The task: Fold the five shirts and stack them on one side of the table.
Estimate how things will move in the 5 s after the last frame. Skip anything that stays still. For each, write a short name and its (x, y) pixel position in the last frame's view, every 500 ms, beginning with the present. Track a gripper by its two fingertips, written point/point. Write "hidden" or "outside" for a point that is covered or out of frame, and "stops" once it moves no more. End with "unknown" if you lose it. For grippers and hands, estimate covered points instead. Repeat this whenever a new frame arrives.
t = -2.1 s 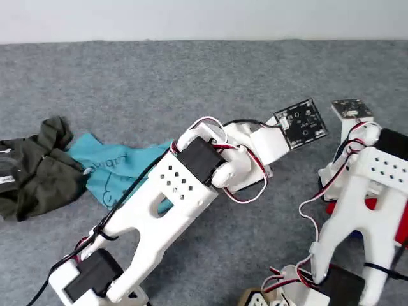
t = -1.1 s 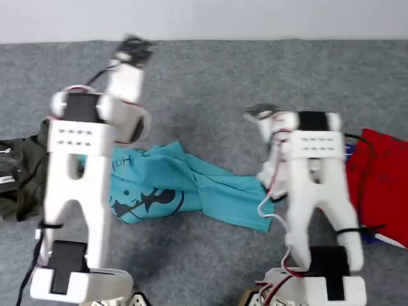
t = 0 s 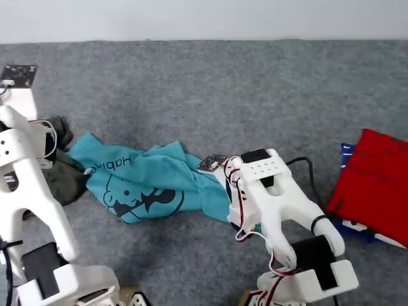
teal printed T-shirt: (166, 184) (166, 183) (165, 182) (163, 173) (210, 159) (220, 177) (225, 180) stops
left gripper: (59, 149)/(40, 156) (59, 149)/(40, 156) (59, 149)/(40, 156) (56, 149)/(38, 156) (40, 161)/(19, 166) (80, 178)/(60, 176) (134, 152)/(118, 146) (201, 145)/(187, 135) (237, 155)/(223, 142) (239, 160)/(226, 148) (238, 159)/(226, 147)
right gripper: (239, 231)/(254, 220) (244, 226)/(254, 218) (244, 215)/(249, 212) (254, 142)/(259, 138) (270, 108)/(277, 105) (258, 156)/(264, 151) (273, 210)/(278, 205) (276, 230)/(281, 225) stops

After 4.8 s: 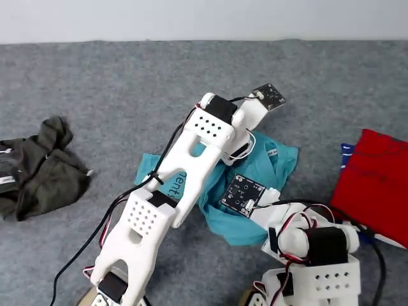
teal printed T-shirt: (226, 182) (226, 182) (226, 182) (226, 181) (208, 149) (233, 180) (234, 184) stops
left gripper: (237, 162)/(224, 150) (240, 155)/(229, 143) (233, 161)/(229, 157) (229, 151)/(225, 147) (163, 98)/(158, 95) (110, 90)/(100, 86) (141, 143)/(123, 133) (206, 201)/(191, 186) (213, 207)/(201, 192) (212, 205)/(203, 192) (215, 184)/(209, 178)
right gripper: (276, 232)/(281, 228) (276, 232)/(281, 228) (276, 232)/(281, 228) (282, 224)/(287, 220) (317, 175)/(324, 170) (356, 153)/(363, 146) (349, 167)/(357, 161) (337, 186)/(343, 181) stops

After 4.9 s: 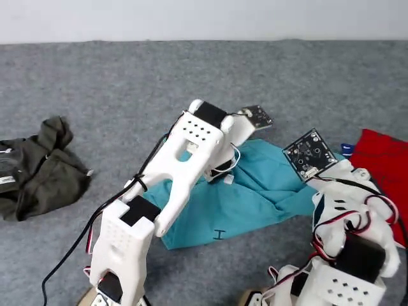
teal printed T-shirt: (233, 187) (233, 187) (233, 187) (236, 189) (236, 189) (236, 189) (236, 189) (228, 184) (214, 178) (218, 183) (215, 184)
left gripper: (215, 183)/(210, 178) (215, 192)/(208, 182) (205, 182)/(195, 170) (224, 206)/(218, 198) (216, 195)/(210, 186) (215, 196)/(210, 189) (214, 196)/(210, 192) (201, 171)/(197, 167) (152, 180)/(147, 177) (165, 218)/(160, 214) (166, 228)/(161, 224)
right gripper: (335, 187)/(342, 182) (335, 187)/(342, 182) (335, 187)/(342, 182) (335, 187)/(341, 182) (335, 187)/(341, 182) (335, 187)/(341, 182) (335, 187)/(341, 182) (334, 187)/(340, 182) (328, 186)/(334, 181) (322, 185)/(328, 180) (322, 185)/(328, 180)

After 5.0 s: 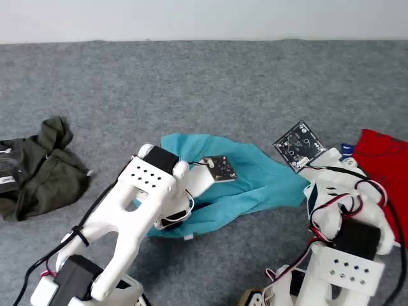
teal printed T-shirt: (215, 184) (194, 168) (185, 137) (194, 126) (201, 154) (207, 178) (209, 180) (208, 169) (209, 157) (211, 147) (213, 173)
left gripper: (166, 228)/(161, 224) (108, 136)/(103, 133) (66, 91)/(58, 89) (42, 76)/(31, 66) (22, 95)/(10, 86) (22, 130)/(6, 117) (47, 129)/(32, 117) (80, 98)/(71, 92) (109, 83)/(103, 80) (117, 84)/(112, 81) (120, 143)/(115, 141)
right gripper: (322, 185)/(328, 180) (328, 165)/(334, 160) (351, 106)/(361, 101) (363, 62)/(383, 45) (394, 111)/(401, 101) (406, 152)/(407, 143) (378, 136)/(383, 129) (334, 88)/(340, 83) (294, 48)/(302, 42) (283, 44)/(290, 37) (280, 115)/(287, 112)

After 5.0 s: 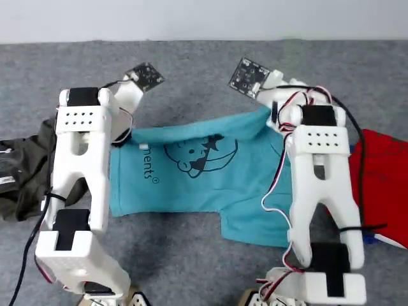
teal printed T-shirt: (213, 173) (214, 178) stops
left gripper: (120, 143)/(115, 141) (127, 168)/(122, 165) (129, 182)/(125, 179) (126, 183)/(122, 180) (126, 189)/(114, 181) (121, 177)/(104, 167) (151, 179)/(136, 168) (172, 179)/(158, 167) (157, 172)/(143, 161) (147, 168)/(133, 157) (159, 171)/(145, 160)
right gripper: (280, 115)/(287, 112) (282, 180)/(288, 177) (275, 207)/(281, 203) (274, 222)/(280, 219) (275, 229)/(281, 225) (275, 212)/(293, 203) (316, 198)/(332, 196) (339, 184)/(354, 186) (296, 169)/(305, 169) (268, 151)/(274, 149) (282, 137)/(288, 136)

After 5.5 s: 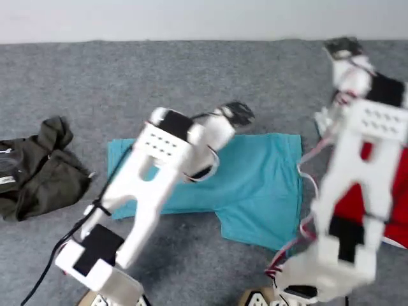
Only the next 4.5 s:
teal printed T-shirt: (214, 181) (214, 181) (214, 181) (214, 181) (211, 178) (208, 175) (205, 172) stops
left gripper: (193, 181)/(181, 168) (246, 227)/(240, 210) (261, 251)/(257, 233) (263, 245)/(261, 237) (259, 223)/(256, 218) (252, 197)/(249, 193) (245, 171)/(242, 167) (235, 164)/(227, 156) (232, 175)/(223, 164) (226, 184)/(217, 171)
right gripper: (324, 138)/(331, 139) (367, 217)/(372, 220) (381, 238)/(386, 242) stops

